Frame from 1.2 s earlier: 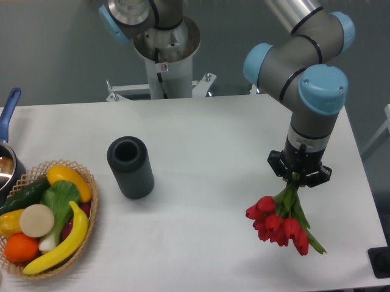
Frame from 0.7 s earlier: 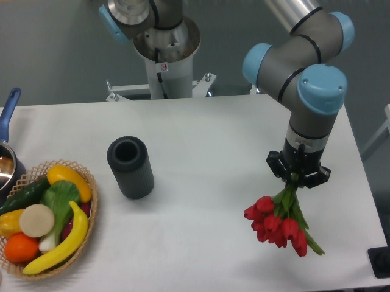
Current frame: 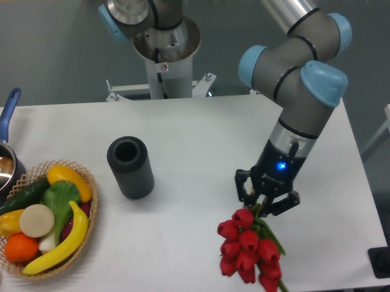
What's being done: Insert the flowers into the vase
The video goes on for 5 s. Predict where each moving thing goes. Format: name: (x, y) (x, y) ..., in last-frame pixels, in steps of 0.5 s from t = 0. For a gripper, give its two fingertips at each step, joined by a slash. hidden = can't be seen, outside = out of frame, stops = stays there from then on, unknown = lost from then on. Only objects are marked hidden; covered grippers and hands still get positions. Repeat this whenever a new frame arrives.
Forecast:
red tulip bouquet: (251, 245) (196, 227) (127, 192) (106, 132) (92, 92) (92, 92) (95, 100) (100, 114) (106, 127) (113, 139) (116, 144)
gripper: (249, 221)/(249, 221) (205, 231)/(205, 231) (140, 198)/(140, 198) (99, 147)/(99, 147) (99, 121)/(99, 121) (100, 124)/(100, 124) (101, 128)/(101, 127) (106, 139)/(104, 135) (114, 150)/(108, 141) (133, 160)/(113, 133) (147, 160)/(124, 133)

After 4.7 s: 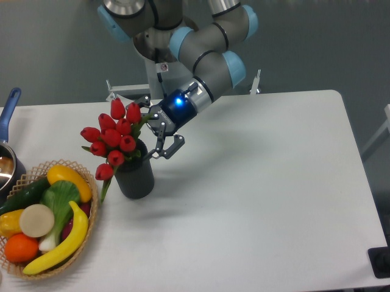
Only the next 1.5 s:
gripper: (143, 160)/(120, 132) (159, 157)/(134, 132) (200, 142)/(169, 123) (275, 144)/(241, 134)

